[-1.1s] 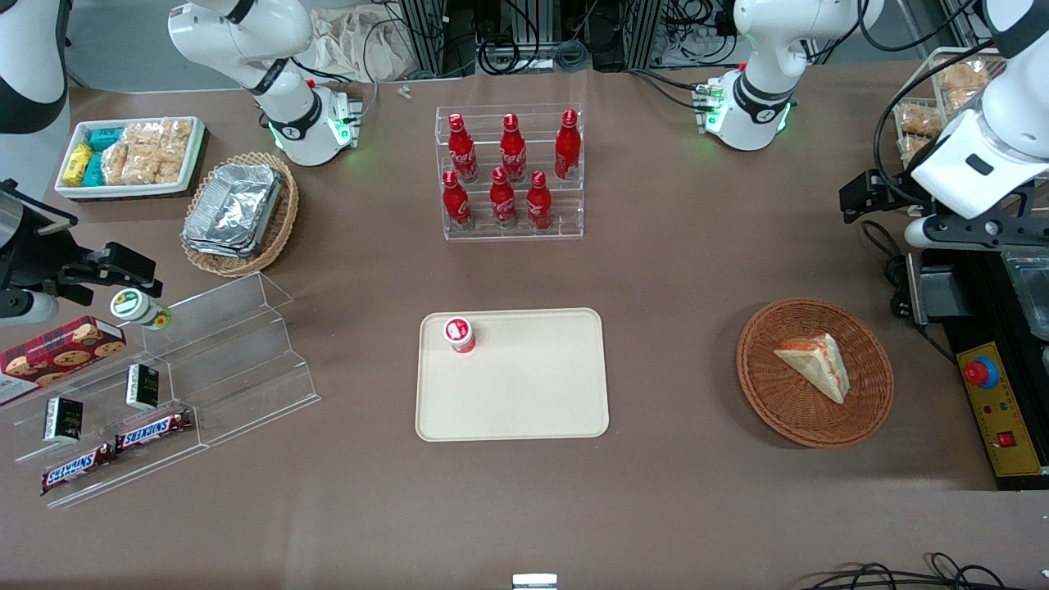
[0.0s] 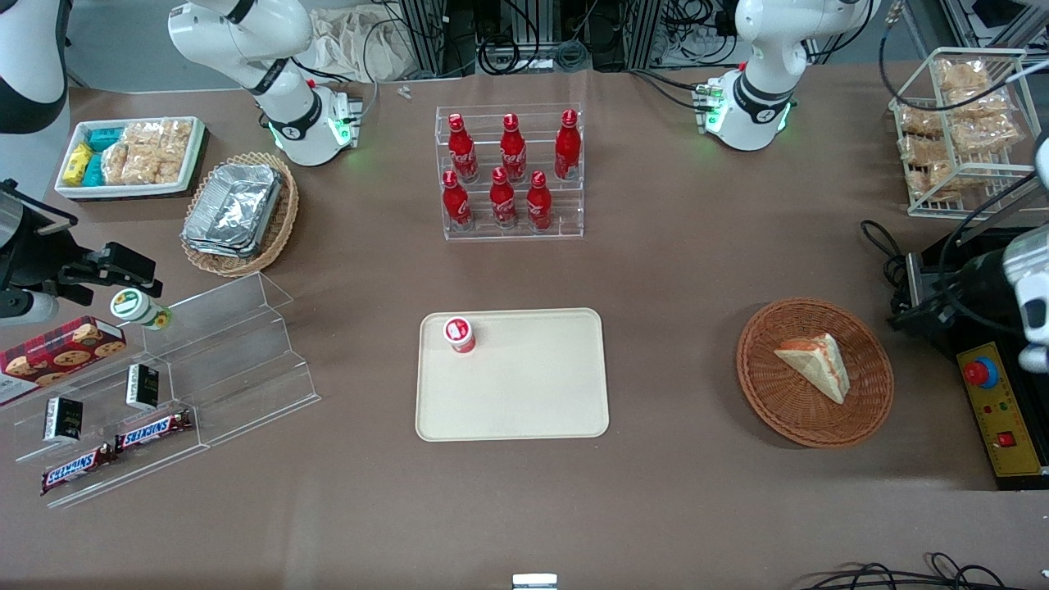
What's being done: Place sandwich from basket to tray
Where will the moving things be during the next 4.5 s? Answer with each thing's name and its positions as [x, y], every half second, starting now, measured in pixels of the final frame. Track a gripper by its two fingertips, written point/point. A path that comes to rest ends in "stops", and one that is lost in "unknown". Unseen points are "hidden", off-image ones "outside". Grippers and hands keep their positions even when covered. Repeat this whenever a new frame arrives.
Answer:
triangular sandwich: [816, 362] [816, 362] [817, 362] [818, 364] [762, 355] [692, 345] hidden hidden hidden [585, 365]
right gripper: [905, 308]/[910, 333] [854, 341]/[840, 372] [833, 349]/[819, 379] [829, 350]/[817, 376] [765, 346]/[765, 364] [687, 340]/[702, 349] [613, 351]/[633, 355] [589, 354]/[613, 356] [618, 337]/[648, 339] [648, 319]/[682, 323]

